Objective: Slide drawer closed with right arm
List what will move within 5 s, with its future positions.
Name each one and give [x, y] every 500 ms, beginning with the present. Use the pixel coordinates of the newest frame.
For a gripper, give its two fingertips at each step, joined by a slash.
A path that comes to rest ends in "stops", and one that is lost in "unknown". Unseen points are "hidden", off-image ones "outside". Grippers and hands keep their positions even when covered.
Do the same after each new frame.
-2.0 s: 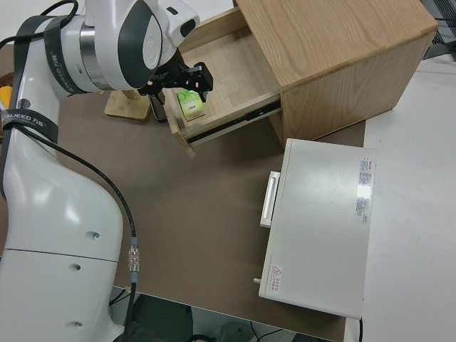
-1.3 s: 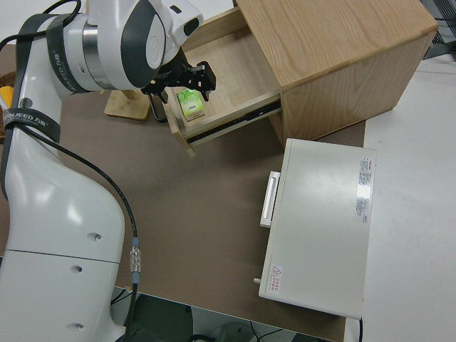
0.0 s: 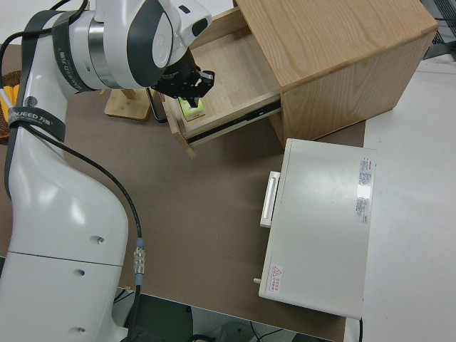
wooden drawer with black handle: [212, 81] [212, 81] [212, 81] [212, 81] [212, 81] [212, 81] [212, 81] [212, 81] [212, 81] [217, 79] [228, 74]
small green box: [191, 103] [191, 103] [191, 103] [191, 103] [191, 103] [191, 103] [191, 103] [191, 103] [191, 103] [196, 101] [207, 96]
black robot gripper: [192, 106]/[196, 106] [166, 103]/[170, 102] [141, 107]/[145, 106] [115, 116]/[119, 112] [102, 120]/[105, 116] [99, 122]/[103, 118] [112, 120]/[116, 117] [126, 118]/[130, 115] [139, 115]/[143, 112] [151, 110]/[155, 107] [165, 104]/[169, 101]

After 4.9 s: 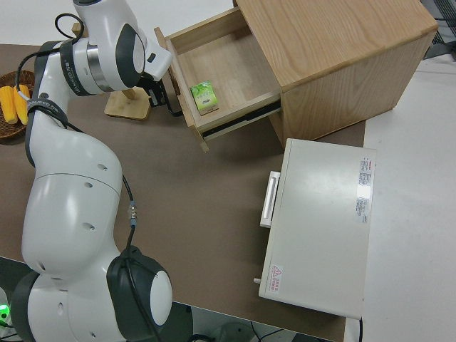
wooden drawer with black handle: [225, 76] [245, 68] [258, 62] [273, 56] [289, 49] [295, 47] [297, 46] stops
small green box: [204, 98] [226, 88] [240, 82] hidden hidden hidden hidden hidden hidden hidden hidden
black robot gripper: [162, 105]/[165, 101] [186, 102]/[189, 98] [203, 99]/[206, 95] [220, 95]/[223, 91] [237, 90]/[240, 86] [243, 88]/[246, 84] [246, 87]/[249, 84] [248, 86]/[251, 83] [220, 89]/[223, 86] [183, 93]/[187, 91] [165, 97]/[169, 96]

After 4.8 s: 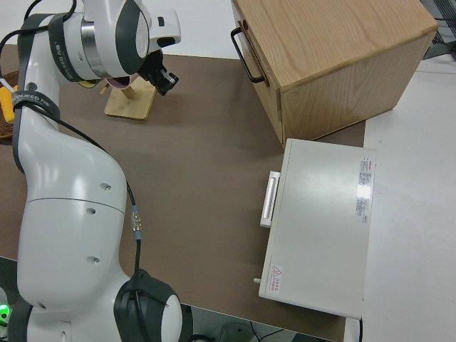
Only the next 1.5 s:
black robot gripper: [162, 95]/[165, 93] [170, 101]/[174, 101] [168, 101]/[183, 103] [161, 98]/[192, 102]

